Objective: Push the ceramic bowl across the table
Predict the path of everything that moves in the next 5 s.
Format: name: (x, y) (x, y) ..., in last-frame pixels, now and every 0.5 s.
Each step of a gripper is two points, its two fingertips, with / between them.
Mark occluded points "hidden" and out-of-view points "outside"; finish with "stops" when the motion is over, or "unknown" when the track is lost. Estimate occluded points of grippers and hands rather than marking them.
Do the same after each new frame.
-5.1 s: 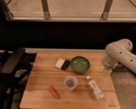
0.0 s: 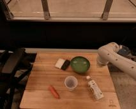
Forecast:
green ceramic bowl: (80, 65) (80, 65) (79, 65) (79, 65) (78, 65) (78, 64) (77, 64) (77, 64) (76, 64) stops
black and white brush: (62, 64) (62, 64) (62, 64) (62, 64) (61, 64) (61, 64) (61, 64) (60, 64) stops
robot's right gripper: (98, 69)/(97, 65) (102, 66)/(102, 63) (100, 66)/(99, 63) (98, 66)/(97, 63) (98, 66)/(98, 63) (96, 66)/(96, 63) (94, 66)/(94, 63) (95, 67)/(94, 64) (94, 69)/(93, 66) (90, 67)/(89, 64) (86, 66)/(86, 63)

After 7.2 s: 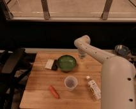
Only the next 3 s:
green ceramic bowl: (67, 63) (67, 63) (68, 62) (69, 61) (69, 60) (68, 60) (67, 59)
robot's right gripper: (82, 63)/(81, 60) (79, 62)/(78, 59) (78, 62)/(77, 60) (81, 64)/(80, 61) (82, 65)/(81, 62) (81, 65)/(81, 62) (78, 63)/(77, 61)

